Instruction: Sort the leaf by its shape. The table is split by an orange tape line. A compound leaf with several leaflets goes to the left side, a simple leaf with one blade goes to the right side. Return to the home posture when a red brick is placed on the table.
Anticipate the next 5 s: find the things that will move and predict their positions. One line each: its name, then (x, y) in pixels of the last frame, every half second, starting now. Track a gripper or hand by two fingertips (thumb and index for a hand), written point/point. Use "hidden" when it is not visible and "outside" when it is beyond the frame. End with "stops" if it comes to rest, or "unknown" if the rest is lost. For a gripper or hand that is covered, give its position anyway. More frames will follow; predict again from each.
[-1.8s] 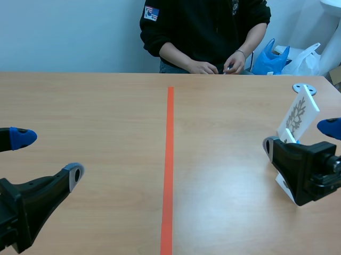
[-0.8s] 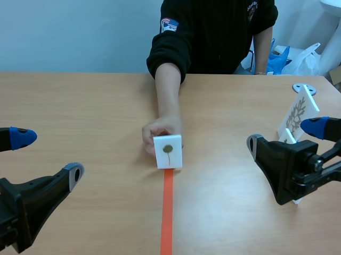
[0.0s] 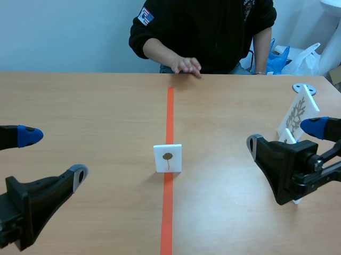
small white card with round leaf: (168, 158) (168, 158) (168, 158) (168, 158) (168, 158) (168, 158) (167, 155) (165, 153) (142, 136) (65, 115) (35, 130)
hand on the left: (201, 77)/(200, 69) (198, 75)/(198, 72) (196, 74)/(195, 74) (194, 72)/(194, 76) (199, 72)/(196, 76) stops
hand on the right: outside outside outside (269, 71)/(275, 74) (272, 64)/(275, 67) (256, 69)/(261, 72) (253, 69)/(259, 71) (251, 69)/(257, 71) (250, 70)/(255, 73) (249, 70)/(253, 72) (270, 57)/(276, 65)
robot's left gripper: (42, 138)/(82, 165) (66, 140)/(101, 166) (112, 145)/(141, 173) (143, 141)/(172, 165) (147, 142)/(175, 167) (159, 143)/(183, 163) (158, 152)/(168, 160) (161, 158)/(161, 159) (144, 145)/(144, 145) (50, 116)/(51, 116) (28, 138)/(28, 138)

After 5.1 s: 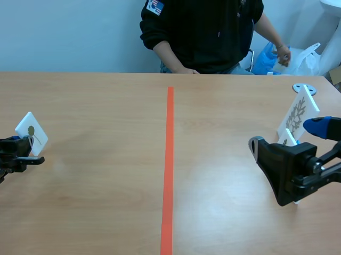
small white card with round leaf: (31, 134) (26, 145) (30, 149) stops
white card with ginkgo leaf: (280, 65) (304, 70) hidden hidden (232, 70) (225, 57) (202, 94) (179, 144) (174, 155) stops
hand on the left: (198, 73)/(196, 76) (195, 72)/(193, 76) (197, 72)/(197, 76) (212, 72)/(213, 75) (220, 67)/(222, 74) (221, 57)/(221, 71) (200, 99)/(194, 111) (190, 145)/(155, 154) (200, 124)/(154, 126) (201, 81)/(188, 85) (199, 73)/(195, 77)
hand on the right: (275, 54)/(282, 63) (294, 66)/(300, 70) (260, 75)/(267, 78) (245, 74)/(251, 77) (240, 74)/(246, 77) (252, 75)/(257, 80) outside outside outside outside outside
robot's left gripper: (27, 140)/(27, 140) (20, 150)/(22, 150) (4, 142)/(36, 140) (0, 101)/(41, 104) (54, 120)/(92, 143) (59, 135)/(99, 156) (59, 136)/(98, 157) (59, 136)/(98, 157) (60, 137)/(99, 160) (76, 130)/(113, 156) (97, 142)/(129, 165)

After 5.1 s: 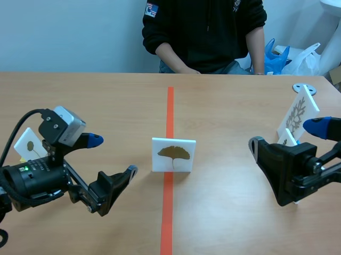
white card with ginkgo leaf: (174, 155) (174, 155) (174, 155) (174, 155) (174, 155) (170, 149) (136, 140) (69, 147) (39, 158) (33, 171) (29, 172)
hand on the right: outside outside outside outside outside (258, 75)/(263, 78) outside outside (257, 74)/(264, 76) (280, 70)/(290, 72) (282, 73)/(294, 74)
robot's left gripper: (104, 144)/(134, 167) (121, 144)/(147, 169) (156, 146)/(183, 171) (165, 143)/(183, 159) (169, 146)/(174, 151) (170, 154)/(171, 154) (145, 121)/(145, 121) (71, 146)/(71, 147) (42, 153)/(43, 153) (34, 168)/(34, 168) (26, 166)/(28, 166)

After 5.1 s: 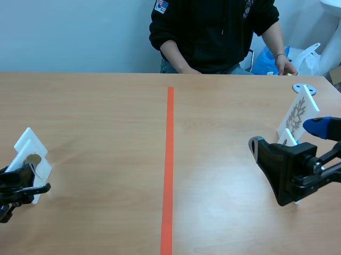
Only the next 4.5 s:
red and green brick stack: (289, 79) (267, 78) (244, 77) (224, 74) (220, 68) (205, 97) (178, 147) (188, 157) (192, 157) (192, 157)
hand on the left: (201, 73)/(197, 78) (208, 73)/(205, 77) (215, 72)/(213, 76) (220, 68)/(217, 74) (224, 63)/(222, 73) (216, 97)/(199, 100) (199, 152)/(155, 144) (214, 145)/(149, 153) (196, 83)/(180, 90) (191, 69)/(191, 74)
hand on the right: (281, 74)/(294, 75) (266, 74)/(275, 76) (251, 74)/(256, 77) (234, 73)/(237, 76) (234, 74)/(238, 77) outside outside outside outside outside
robot's left gripper: (24, 167)/(30, 166) (8, 155)/(32, 151) (20, 102)/(64, 109) (53, 120)/(96, 137) (81, 133)/(125, 153) stops

